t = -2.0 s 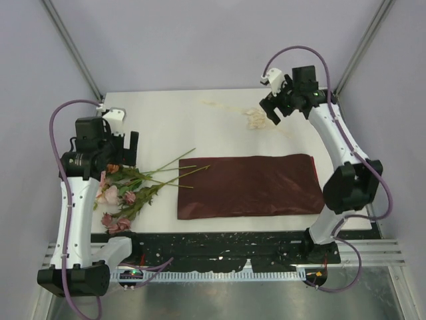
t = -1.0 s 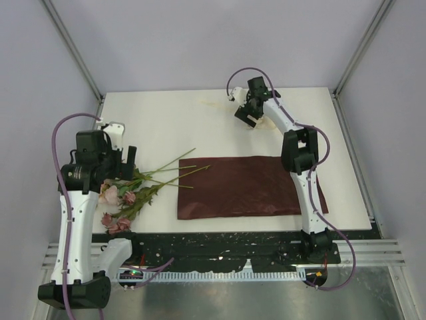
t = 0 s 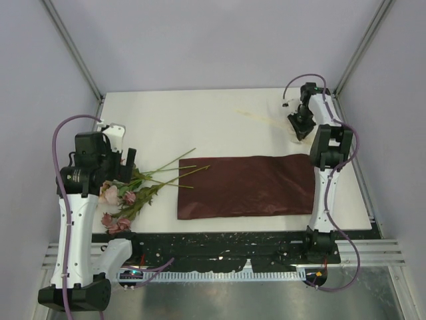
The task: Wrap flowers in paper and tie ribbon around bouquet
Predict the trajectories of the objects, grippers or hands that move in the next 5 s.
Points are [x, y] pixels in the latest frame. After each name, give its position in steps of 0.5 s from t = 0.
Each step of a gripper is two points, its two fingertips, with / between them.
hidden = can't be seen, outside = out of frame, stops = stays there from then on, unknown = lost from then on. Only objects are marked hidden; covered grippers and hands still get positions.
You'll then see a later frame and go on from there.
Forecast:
cream ribbon: [298, 133] [330, 159] [333, 163] [333, 163] [333, 163] [333, 163] [333, 163] [333, 163] [335, 164] [340, 168] [345, 172]
red wrapping paper: [250, 187] [250, 187] [250, 187] [250, 187] [250, 187] [250, 187] [250, 187] [250, 187] [259, 187] [282, 188] [291, 188]
mauve rose stem: [145, 199] [145, 199] [145, 199] [145, 199] [145, 199] [143, 192] [157, 175] [172, 158] [200, 141] [245, 127] [268, 127]
orange rose stem: [138, 175] [138, 175] [138, 175] [138, 175] [138, 175] [133, 168] [148, 153] [163, 138] [195, 122] [251, 110] [278, 110]
pale pink rose stem: [136, 180] [136, 180] [136, 180] [136, 180] [136, 180] [136, 178] [152, 163] [168, 147] [199, 130] [250, 118] [276, 116]
bright pink rose stem: [133, 176] [133, 176] [133, 176] [133, 176] [133, 176] [128, 171] [144, 156] [162, 141] [194, 123] [248, 108] [275, 107]
robot's left gripper: [100, 166]/[128, 171] [109, 163]/[135, 169] [113, 171]/[139, 174] [112, 175]/[134, 168] [107, 171]/[128, 163] [100, 168]/[119, 157] [101, 166]/[118, 156] [107, 168]/[123, 157] [108, 167]/[124, 156] [128, 161]/[146, 157] [163, 166]/[178, 167]
robot's right gripper: [300, 140]/[302, 140] [319, 164]/[337, 159] [229, 154]/[231, 133] [174, 195]/[165, 174] [161, 186]/[152, 167] [157, 175]/[150, 167] [164, 171]/[164, 171] [182, 148]/[181, 147] [218, 129]/[218, 129] [276, 129]/[276, 129] [292, 136]/[298, 130]

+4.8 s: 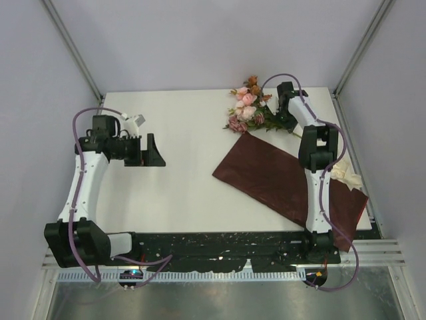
red wrapping paper: [290, 188] [292, 189] [292, 189] [292, 189] [294, 189] [290, 189] [266, 187] [241, 185] [233, 191] [232, 196] [232, 175]
mauve rose stem: [264, 125] [272, 129] [272, 129] [272, 129] [272, 129] [272, 129] [272, 129] [272, 129] [272, 129] [272, 129] hidden
robot's left gripper: [149, 164]/[166, 163] [196, 154]/[208, 152] [223, 158]/[231, 155] [223, 168]/[230, 165] [221, 164]/[229, 161] [234, 167]/[237, 166] [216, 166]/[217, 166] [195, 185]/[195, 185] [191, 201]/[191, 201] [189, 202]/[188, 203] [134, 147]/[158, 165]
robot's right gripper: [291, 132]/[291, 132] [286, 137]/[301, 126] [279, 167]/[293, 161] [281, 179]/[294, 175] [283, 184]/[296, 180] [282, 184]/[295, 180] [271, 155]/[282, 145] [243, 161]/[246, 137] [216, 165]/[213, 139] [204, 167]/[204, 167] [216, 98]/[216, 97]

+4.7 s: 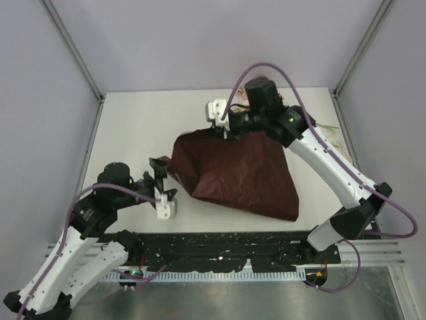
red wrapping paper: [233, 173] [231, 178] [238, 186] [244, 190] [245, 190] [219, 194] [198, 196] [202, 191] [208, 186] [210, 184] [212, 179]
robot's left gripper: [177, 164]/[178, 189] [126, 152]/[152, 163] [148, 167]/[168, 169] [167, 165]/[182, 163] [197, 164]/[203, 164] [147, 168]/[147, 168] [141, 165]/[141, 165] [148, 160]/[148, 160] [157, 158]/[157, 158] [158, 145]/[158, 145] [162, 140]/[162, 140]
robot's right gripper: [206, 134]/[206, 134] [226, 170]/[226, 170] [255, 236]/[255, 236] [260, 238]/[259, 238] [261, 241]/[261, 240] [255, 245]/[241, 220] [247, 194]/[250, 177] [250, 171]/[257, 161] [258, 160]/[264, 152] [255, 158]/[259, 152] [256, 147]/[260, 138]

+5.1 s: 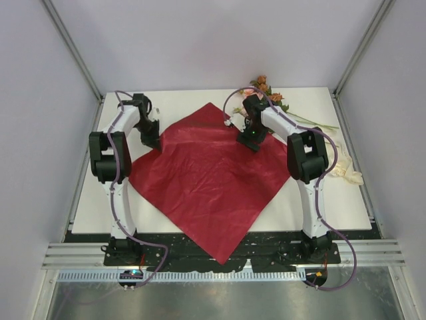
cream ribbon: [342, 163] [342, 163] [342, 163] [346, 141] [347, 142] stops
red wrapping paper: [212, 177] [206, 178] [207, 177] [207, 173] [199, 173] [202, 177] stops
mauve rose stem: [272, 128] [272, 126] [272, 124] [281, 121] [282, 124] [279, 128] [278, 129] [278, 129] [279, 126] [283, 120] [290, 89]
orange rose stem: [282, 111] [282, 111] [282, 111] [288, 109] [291, 110] [291, 114] [291, 115] [291, 115] [291, 112] [288, 106] [293, 79]
pale pink rose stem: [278, 116] [278, 116] [278, 116] [286, 114] [288, 115] [286, 117] [286, 118] [286, 118] [286, 116] [284, 112] [287, 104]
robot's left gripper: [160, 150]/[160, 150] [155, 153]/[155, 153] [155, 149]/[156, 149] [155, 142]/[155, 142] [146, 144]/[146, 144] [147, 148]/[151, 146] [123, 141]/[139, 134] [125, 141]/[145, 140] [123, 145]/[143, 144] [117, 142]/[138, 142] [116, 141]/[138, 140]
robot's right gripper: [254, 152]/[260, 140] [282, 125]/[293, 109] [283, 129]/[289, 113] [299, 120]/[299, 120] [301, 124]/[301, 124] [288, 134]/[302, 124] [285, 138]/[297, 131] [297, 131]/[308, 116] [296, 128]/[303, 111] [295, 115]/[295, 114] [294, 98]/[294, 97]

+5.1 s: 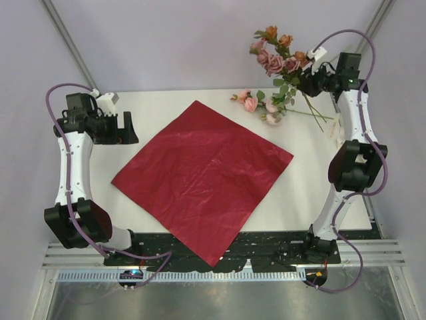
mauve rose stem: [292, 79] [295, 73] [299, 67] [290, 67] [256, 84] [223, 108] [205, 128] [186, 141] [181, 146] stops
orange rose stem: [295, 70] [292, 65] [289, 60] [273, 62] [237, 83] [210, 114] [201, 135] [203, 144] stops
pale pink rose stem: [288, 101] [281, 106] [275, 111] [261, 118] [226, 129] [181, 141] [148, 148] [140, 152] [169, 174] [179, 188] [182, 191]
robot's left gripper: [116, 140]/[138, 140] [121, 140]/[142, 138] [182, 107]/[198, 123] [243, 102]/[251, 125] [236, 125]/[237, 125] [179, 147]/[179, 147] [146, 152]/[146, 152] [143, 159]/[143, 159] [154, 163]/[154, 163] [173, 174]/[173, 175] [177, 178]/[177, 178]
robot's right gripper: [298, 87]/[299, 87] [310, 81]/[310, 81] [304, 73]/[304, 73] [271, 96]/[272, 95] [250, 106]/[250, 106] [211, 131]/[212, 132] [198, 148]/[198, 148] [195, 146]/[204, 153] [215, 125]/[223, 125] [201, 193]/[202, 185] [188, 205]/[191, 201]

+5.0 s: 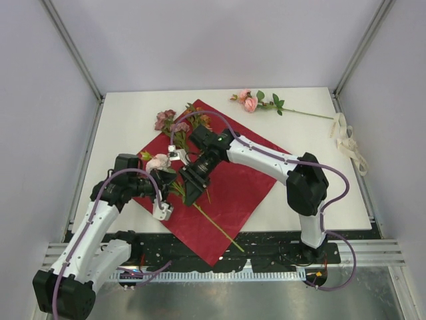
mauve rose stem: [181, 146] [181, 146] [181, 146] [181, 146] [183, 146] [187, 148] [188, 151] [189, 154] stops
orange rose stem: [202, 143] [202, 143] [202, 143] [202, 143] [202, 144] [201, 147] [200, 150] [199, 152] stops
pale pink rose stem: [182, 191] [202, 147] [219, 122] [218, 132] [215, 136] [213, 139] [213, 141] [212, 142] stops
robot's left gripper: [177, 178]/[177, 178] [166, 139]/[166, 163] [174, 142]/[189, 144] [179, 147]/[190, 144] [185, 150]/[187, 149] [194, 149]/[194, 149] [190, 160]/[196, 157] [142, 166]/[156, 154] [130, 179]/[144, 166] [111, 199]/[123, 181] [124, 193]/[132, 178]
robot's right gripper: [187, 206]/[189, 203] [206, 164]/[206, 164] [216, 136]/[216, 136] [214, 145]/[214, 145] [212, 148]/[212, 149] [206, 153]/[206, 154] [205, 155]/[210, 158] [236, 143]/[248, 143] [263, 143]/[272, 135] [268, 147]/[269, 146] [272, 150]/[273, 150]

